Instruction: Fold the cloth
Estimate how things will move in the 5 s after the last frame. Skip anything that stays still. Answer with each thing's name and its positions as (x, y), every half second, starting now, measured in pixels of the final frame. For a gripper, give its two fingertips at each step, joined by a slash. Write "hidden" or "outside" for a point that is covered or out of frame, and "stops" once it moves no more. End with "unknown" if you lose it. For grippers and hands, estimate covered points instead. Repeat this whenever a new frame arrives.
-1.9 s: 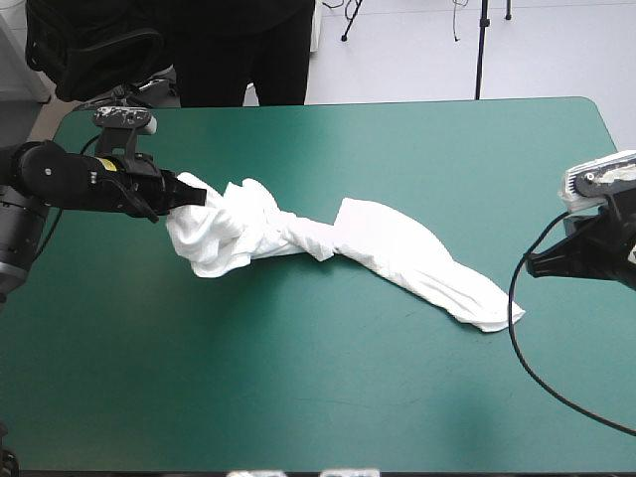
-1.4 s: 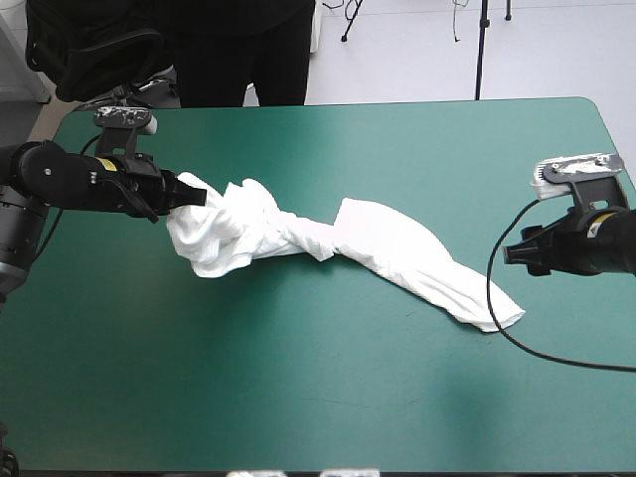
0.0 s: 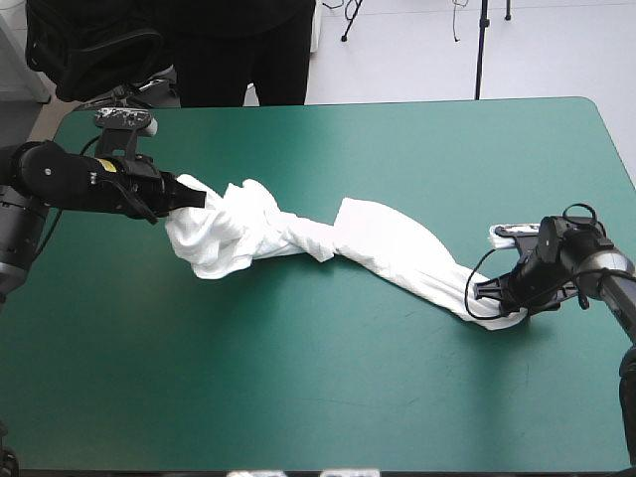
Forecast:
white cloth: (333, 244) (333, 234) (336, 192) (343, 232) (335, 292) (330, 289) (339, 295) (333, 288) stops
left gripper: (196, 193)/(198, 196) (191, 177)/(193, 181) (170, 122)/(172, 128) (88, 127)/(92, 134) (131, 205)/(135, 211) (180, 238)/(183, 243) (198, 235)/(202, 238) (213, 236)/(217, 238) (198, 226)/(221, 220) (175, 230)/(197, 214) (169, 289)/(191, 275)
right gripper: (500, 311)/(507, 315) (508, 253)/(511, 256) (528, 90)/(530, 95) (632, 59)/(634, 68) (563, 168)/(560, 179) (506, 200)/(506, 207) (477, 196)/(479, 200) (458, 209)/(462, 211) (456, 170)/(470, 190) (492, 163)/(502, 197) (500, 206)/(510, 243)

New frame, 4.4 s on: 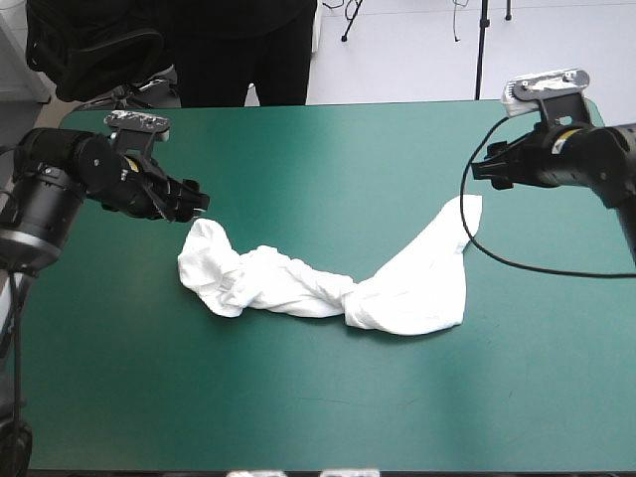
white cloth: (333, 283) (333, 283) (334, 283) (335, 283) (336, 283) (337, 282) (345, 267) (344, 246) (338, 224) (333, 210) (339, 269)
left gripper: (177, 218)/(198, 202) (167, 288)/(191, 273) (179, 286)/(195, 276) (191, 282)/(200, 279) (199, 280)/(203, 280) (199, 280)/(203, 280) (191, 248)/(195, 248) (151, 213)/(156, 216) (100, 180)/(105, 187) (59, 158)/(65, 168) (112, 222)/(116, 230)
right gripper: (490, 155)/(500, 188) (503, 203)/(513, 241) (482, 218)/(497, 245) (462, 232)/(481, 247) (448, 244)/(472, 250) (455, 246)/(465, 249) (456, 202)/(460, 204) (490, 159)/(491, 165) (538, 122)/(536, 133) (576, 97)/(572, 111) (536, 166)/(535, 176)

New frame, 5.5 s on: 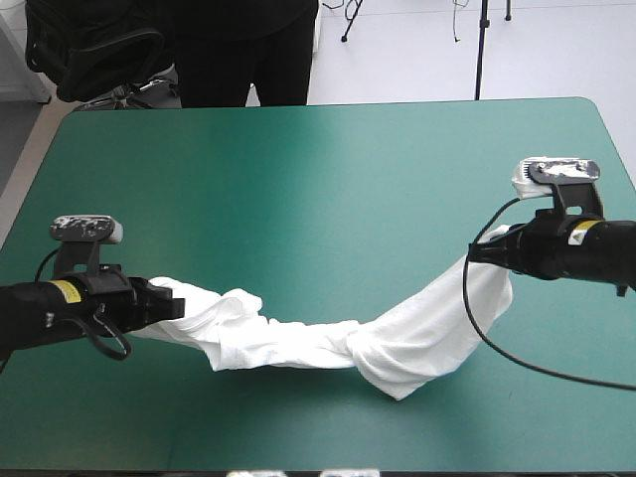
white cloth: (345, 333) (347, 295) (348, 287) (348, 285) (348, 285) (348, 285) (348, 285) (348, 285) (347, 285) (337, 283) (328, 233)
left gripper: (169, 292)/(172, 297) (199, 265)/(203, 266) (193, 258)/(208, 252) (170, 265)/(196, 251) (164, 292)/(187, 280) (179, 282)/(196, 275) (189, 276)/(195, 274) (190, 276)/(194, 275) (190, 276)/(194, 275) (186, 268)/(190, 267) (165, 226)/(168, 228)
right gripper: (493, 241)/(495, 247) (469, 223)/(474, 227) (467, 201)/(477, 210) (471, 183)/(483, 210) (468, 214)/(479, 252) (474, 257)/(487, 291) (470, 275)/(486, 302) (446, 289)/(468, 303) (442, 294)/(453, 298) (441, 272)/(445, 274) (448, 189)/(451, 193)

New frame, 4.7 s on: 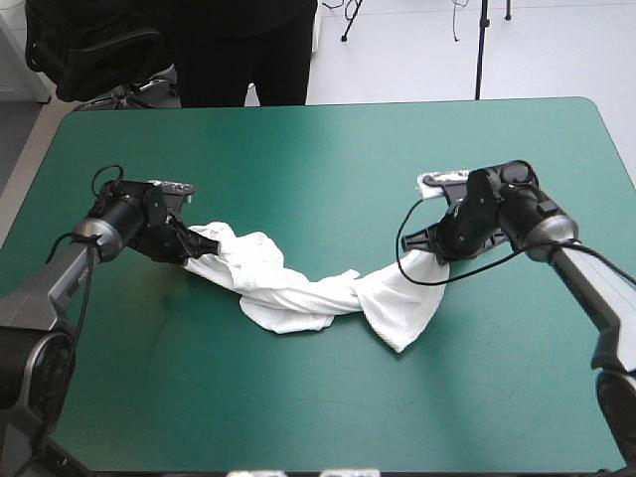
white cloth: (332, 282) (326, 208) (331, 238) (337, 270) (343, 303) (345, 289) (346, 279) (346, 273) (346, 267) stops
left gripper: (184, 263)/(188, 262) (156, 208)/(159, 211) (145, 224)/(148, 228) (134, 241)/(138, 247) (123, 258)/(127, 266) (157, 253)/(161, 259) (169, 248)/(176, 248) (166, 242)/(179, 235) (162, 237)/(182, 223) (178, 250)/(201, 237) (198, 277)/(224, 269)
right gripper: (439, 260)/(443, 262) (452, 153)/(455, 158) (485, 178)/(486, 185) (518, 206)/(517, 215) (551, 233)/(548, 245) (505, 241)/(506, 248) (486, 228)/(491, 238) (486, 201)/(494, 220) (487, 174)/(498, 202) (503, 168)/(514, 204) (513, 173)/(524, 213)

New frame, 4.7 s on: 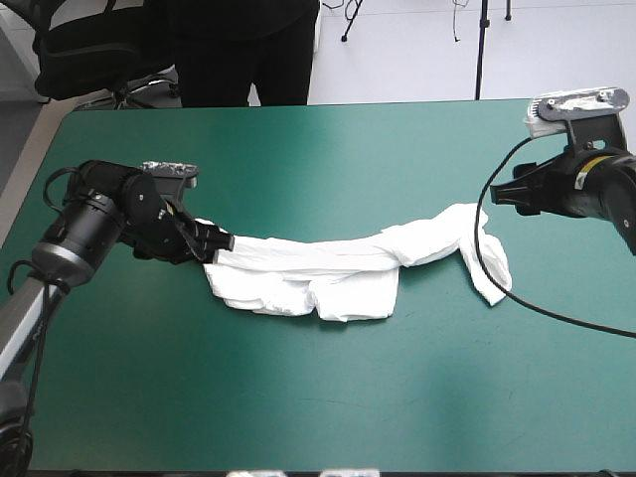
white cloth: (346, 264) (346, 264) (346, 264) (346, 264) (346, 264) (346, 263) (327, 235) (317, 180) (309, 261) (333, 290) (335, 298)
left gripper: (192, 263)/(217, 253) (204, 290)/(230, 283) (215, 296)/(236, 291) (224, 290)/(228, 289) (223, 289)/(227, 288) (214, 275)/(218, 274) (198, 187)/(201, 189) (76, 57)/(81, 67) outside outside (179, 207)/(183, 211)
right gripper: (514, 173)/(525, 212) (512, 175)/(523, 215) (500, 208)/(513, 242) (477, 277)/(494, 297) (478, 288)/(498, 300) (493, 286)/(500, 291) (526, 162)/(529, 167) (612, 22)/(615, 30) outside outside (478, 146)/(478, 154)

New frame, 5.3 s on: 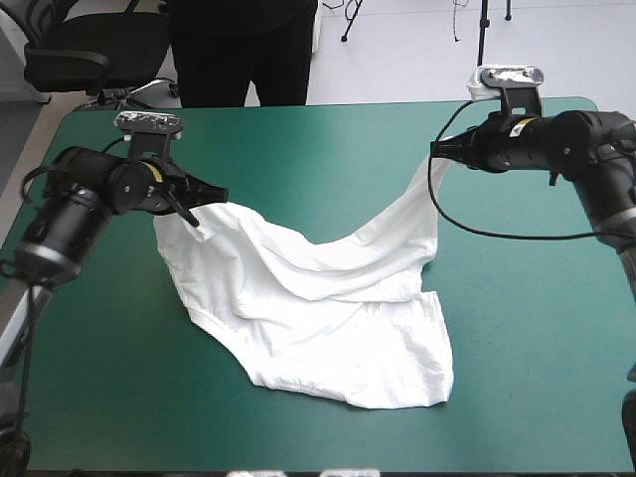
left gripper: (199, 204)/(203, 205) (212, 207)/(216, 207) (201, 196)/(217, 190) (166, 191)/(186, 174) (146, 213)/(168, 194) (165, 262)/(192, 257) (174, 262)/(191, 259) (182, 262)/(191, 260) stops
right gripper: (450, 152)/(452, 157) (443, 174)/(446, 177) (441, 150)/(450, 168) (451, 161)/(463, 190) (460, 210)/(475, 244) (456, 275)/(473, 310) (441, 301)/(458, 333) (427, 328)/(442, 355) (428, 350)/(439, 367) (439, 360)/(444, 364) (436, 360)/(440, 363)

